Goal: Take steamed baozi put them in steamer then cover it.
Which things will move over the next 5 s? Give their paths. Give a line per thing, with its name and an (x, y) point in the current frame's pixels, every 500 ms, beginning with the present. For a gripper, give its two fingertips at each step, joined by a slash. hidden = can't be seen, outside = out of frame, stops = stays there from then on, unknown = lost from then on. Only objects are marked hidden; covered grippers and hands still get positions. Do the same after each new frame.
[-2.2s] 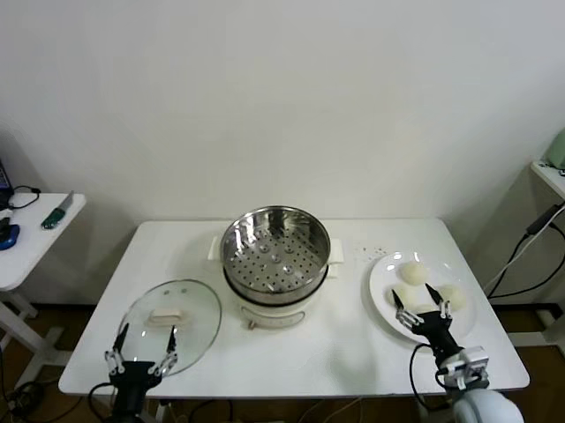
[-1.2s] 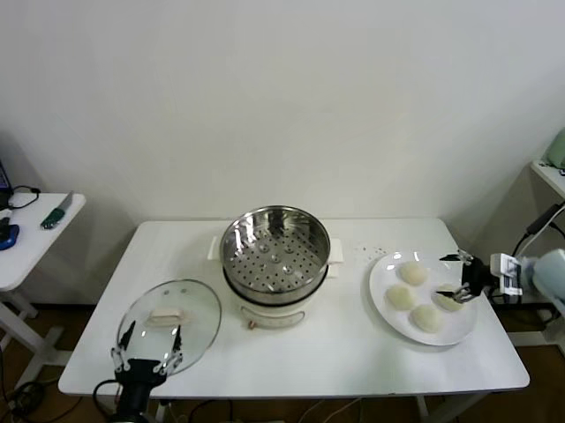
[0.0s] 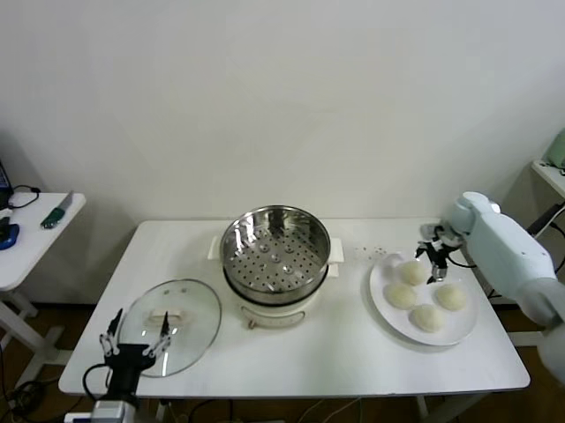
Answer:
white baozi: (413, 273) (413, 273) (412, 271) (402, 248) (364, 213) (312, 209) (281, 226) (277, 236) stops
robot's left gripper: (122, 309)/(166, 311) (123, 308)/(167, 310) (123, 308)/(167, 311) (123, 309)/(167, 312) (124, 314)/(168, 317) (123, 321)/(168, 324) (120, 326)/(165, 328) (118, 328)/(163, 330) (118, 328)/(162, 330) (124, 327)/(168, 329) (128, 326)/(171, 330)
robot's right gripper: (416, 258)/(427, 284) (410, 259)/(420, 284) (411, 263)/(420, 285) (405, 240)/(416, 261) (352, 195)/(373, 212) (294, 207)/(321, 214) (269, 225)/(296, 226) (266, 234)/(293, 235) (268, 229)/(298, 229) (280, 207)/(311, 216) (353, 213)/(373, 240)

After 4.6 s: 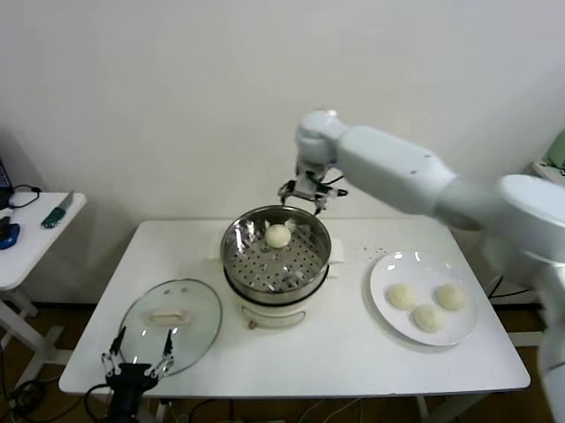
white baozi: (401, 296) (401, 296) (401, 296) (401, 296) (401, 296) (402, 284) (378, 236) (324, 207) (269, 219) (251, 238) (250, 252)
robot's left gripper: (125, 326)/(169, 329) (128, 327)/(172, 330) (128, 327)/(172, 330) (125, 329)/(169, 332) (125, 329)/(168, 332) (126, 329)/(169, 332) (139, 321)/(182, 325) (152, 316)/(194, 321) (148, 316)/(190, 321) (142, 323)/(185, 327) (141, 323)/(184, 327)
robot's right gripper: (289, 203)/(320, 215) (368, 223)/(386, 251) (404, 266)/(416, 295) (406, 281)/(415, 309) (399, 284)/(407, 310) (402, 276)/(408, 299) (384, 223)/(389, 245) (320, 192)/(323, 215) (265, 208)/(267, 231) (249, 236)/(252, 259) (251, 241)/(254, 268)

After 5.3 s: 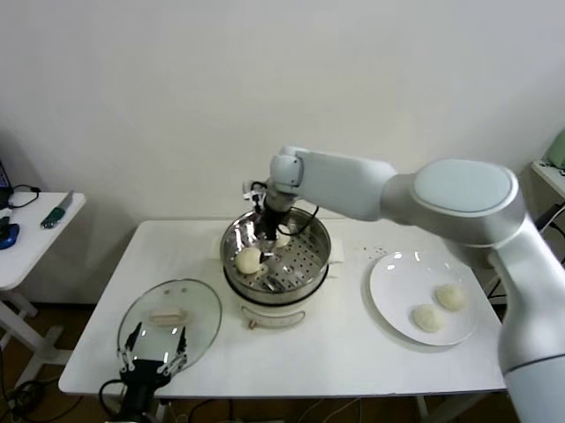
white baozi: (428, 318) (428, 318) (428, 318) (428, 318) (428, 318) (428, 318) (411, 280) (389, 232) (330, 242) (288, 259) (280, 276)
robot's right gripper: (259, 234)/(263, 261) (302, 210)/(308, 237) (379, 234)/(388, 263) (426, 282)/(437, 313) (428, 299)/(439, 329) (423, 305)/(434, 331) (420, 293)/(430, 316) (379, 225)/(399, 245) (305, 222)/(334, 230) (274, 265)/(303, 263) (266, 280)/(298, 275)

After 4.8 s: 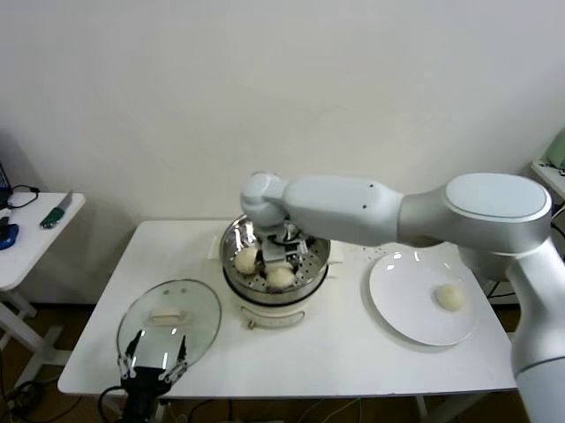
white baozi: (450, 297) (450, 297) (450, 297) (450, 297) (450, 297) (450, 297) (450, 297) (447, 288) (441, 267) (401, 244) (340, 218)
robot's left gripper: (141, 330)/(184, 335) (141, 329)/(184, 334) (143, 326)/(185, 332) (150, 318)/(192, 324) (146, 316)/(189, 322) (146, 318)/(188, 324) (144, 318)/(186, 323) (143, 318)/(185, 324) (147, 318)/(189, 324) (158, 315)/(200, 322) (167, 318)/(209, 327)
robot's right gripper: (268, 278)/(297, 274) (265, 275)/(299, 271) (292, 231)/(326, 240) (380, 224)/(399, 252) (442, 264)/(454, 294) (465, 278)/(476, 308) (449, 281)/(459, 309) (448, 285)/(458, 309) (448, 275)/(456, 296) (402, 213)/(406, 235) (340, 200)/(343, 223)

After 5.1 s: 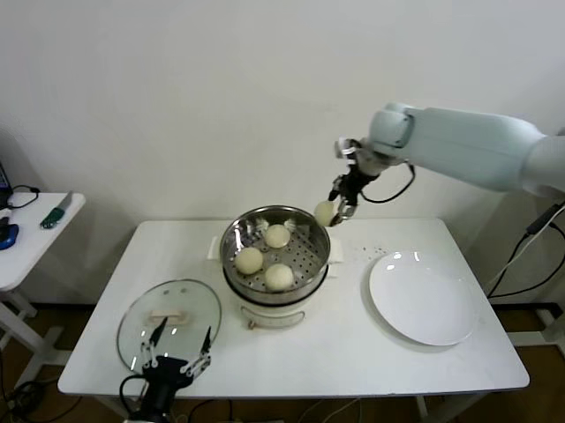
white baozi: (328, 213) (301, 235) (302, 250) stops
robot's left gripper: (167, 318)/(209, 326) (160, 315)/(202, 323) (157, 315)/(198, 323) (156, 316)/(197, 324) (150, 312)/(190, 320) (151, 302)/(191, 311) (148, 296)/(189, 305) (139, 292)/(171, 311) (155, 302)/(168, 325) (165, 302)/(171, 325) (165, 294)/(170, 315)
robot's right gripper: (331, 203)/(334, 226) (304, 226)/(307, 248) (304, 239)/(308, 260) (302, 234)/(307, 260) (299, 202)/(303, 230) (316, 183)/(308, 213) (356, 187)/(336, 212) (405, 211)/(376, 227) (438, 263)/(406, 273) (452, 283)/(418, 292) (450, 291)/(416, 301)

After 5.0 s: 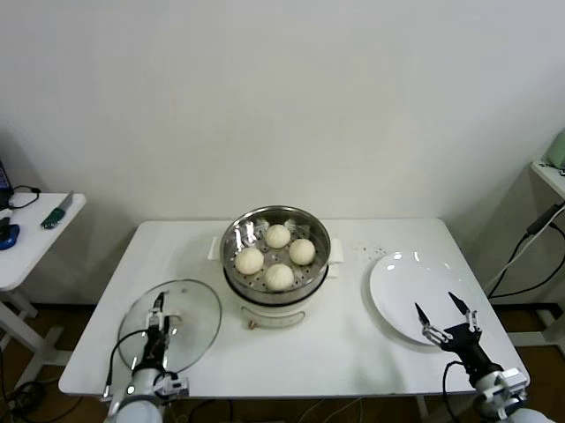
glass lid with white handle: (169, 327) (169, 327) (160, 321) (147, 313) (135, 305) (163, 281) (192, 258) (235, 247) (273, 249) stops
robot's left gripper: (165, 294)/(170, 315) (161, 285)/(168, 306) (167, 291)/(171, 301) (167, 292)/(168, 294) (135, 272)/(136, 274) (121, 236)/(122, 239) (171, 213)/(173, 216) (231, 206)/(231, 209) (272, 212)/(272, 215) (278, 211)/(278, 213) (274, 214)/(274, 217)
robot's right gripper: (450, 291)/(416, 301) (446, 295)/(412, 306) (442, 300)/(408, 311) (441, 299)/(407, 310) (436, 291)/(403, 303) (425, 274)/(393, 285) (414, 263)/(382, 274) (424, 264)/(391, 274) (435, 272)/(401, 281) (440, 275)/(406, 284) (437, 279)/(403, 286)

